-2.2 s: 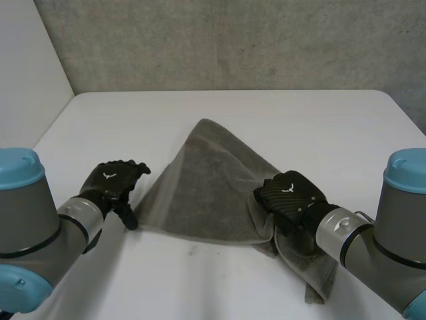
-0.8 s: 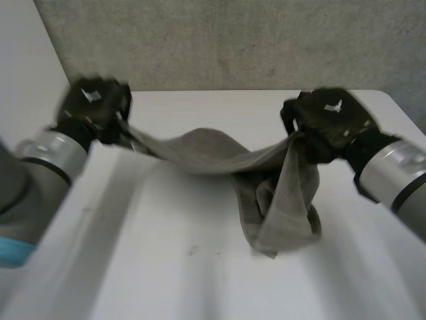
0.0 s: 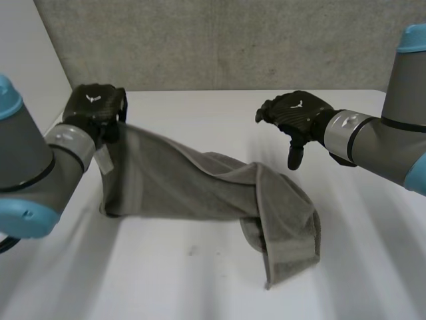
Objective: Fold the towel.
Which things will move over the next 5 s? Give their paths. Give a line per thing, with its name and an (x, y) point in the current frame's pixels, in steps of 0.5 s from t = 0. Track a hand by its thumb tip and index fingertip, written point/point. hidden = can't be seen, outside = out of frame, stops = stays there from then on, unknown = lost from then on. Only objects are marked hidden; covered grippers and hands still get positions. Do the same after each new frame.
gray towel: (209, 195) (210, 195) (210, 196) (210, 196) (217, 190) (236, 175) (248, 162) (238, 156) (227, 151) (229, 159) (226, 159)
left hand: (115, 138)/(122, 121) (108, 131)/(115, 114) (104, 131)/(110, 116) (104, 134)/(111, 119) (97, 130)/(104, 114) (83, 119)/(91, 102) (75, 114)/(84, 97) (90, 136)/(99, 120) (106, 158)/(114, 143) (97, 167)/(105, 156) (96, 169)/(104, 157)
right hand: (293, 168)/(257, 121) (286, 231)/(266, 175) (287, 276)/(263, 222) (283, 294)/(263, 260) (304, 257)/(289, 231) (356, 189)/(340, 167) (390, 141)/(374, 122) (352, 171)/(335, 155) (315, 201)/(296, 187) (325, 211)/(310, 196) (342, 206)/(329, 187)

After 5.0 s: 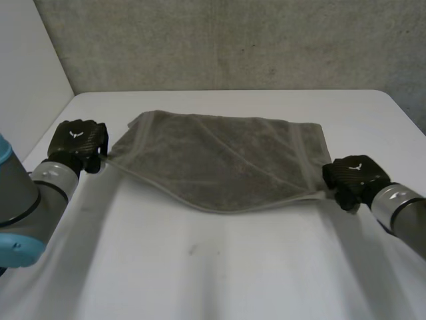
gray towel: (226, 159) (231, 184) (236, 200) (235, 184) (235, 183) (235, 183) (235, 186) (235, 189) (234, 193) (237, 194) (239, 195)
left hand: (96, 169)/(104, 157) (101, 187)/(113, 174) (109, 187)/(122, 175) (116, 158)/(124, 145) (122, 164)/(138, 125) (117, 177)/(136, 122) (117, 181)/(135, 123) (118, 183)/(134, 123) (118, 184)/(134, 123) (152, 183)/(170, 118) (186, 182)/(206, 114)
right hand: (342, 206)/(329, 187) (362, 204)/(341, 190) (363, 191)/(342, 181) (352, 162)/(340, 152) (347, 155)/(332, 120) (358, 188)/(337, 144) (312, 201)/(290, 164) (250, 208)/(230, 181) (188, 215)/(169, 197) (239, 218)/(220, 199) (290, 222)/(272, 201)

